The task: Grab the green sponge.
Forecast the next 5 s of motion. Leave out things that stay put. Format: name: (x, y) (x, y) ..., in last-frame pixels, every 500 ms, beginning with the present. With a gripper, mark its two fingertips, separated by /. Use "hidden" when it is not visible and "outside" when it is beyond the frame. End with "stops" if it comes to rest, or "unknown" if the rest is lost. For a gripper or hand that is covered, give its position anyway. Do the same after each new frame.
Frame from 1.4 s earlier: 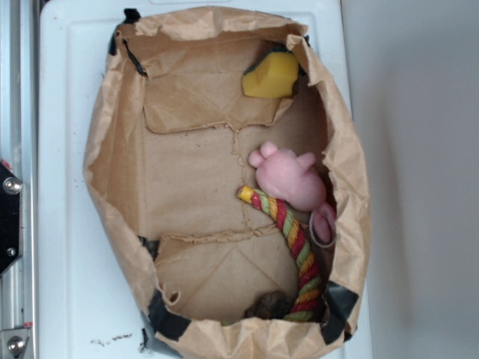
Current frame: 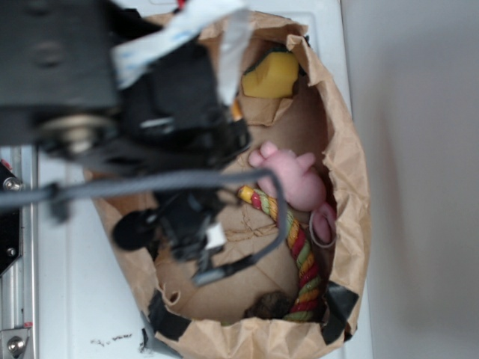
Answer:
black robot gripper: (208, 233)/(161, 97) (229, 202)/(186, 79) (238, 165)/(199, 51) (238, 154)/(199, 43) (290, 136)/(228, 39) (293, 132)/(238, 46) (285, 134)/(233, 54) (261, 144)/(209, 62) (241, 156)/(183, 64) (263, 142)/(205, 59) (284, 131)/(228, 52)

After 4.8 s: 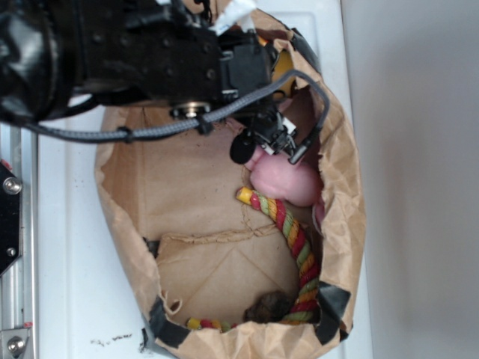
yellow and green sponge: (271, 73) hidden hidden hidden hidden hidden hidden hidden (263, 77) (254, 82) (234, 101)
black robot gripper: (275, 135)/(219, 56) (291, 123)/(236, 49) (299, 115)/(244, 46) (304, 110)/(251, 43) (307, 106)/(258, 42) (303, 110)/(258, 45) (299, 114)/(258, 49) (287, 102)/(265, 58) (275, 94)/(261, 62) (262, 98)/(250, 67) (238, 119)/(230, 85)

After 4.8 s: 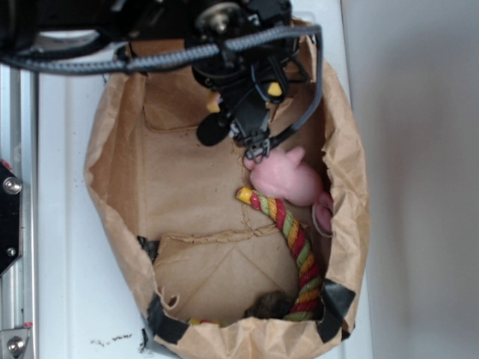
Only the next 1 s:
yellow and green sponge: (245, 89) (219, 121) (204, 159)
black robot gripper: (252, 105)/(241, 73) (221, 140)/(216, 105) (202, 179)/(201, 142)

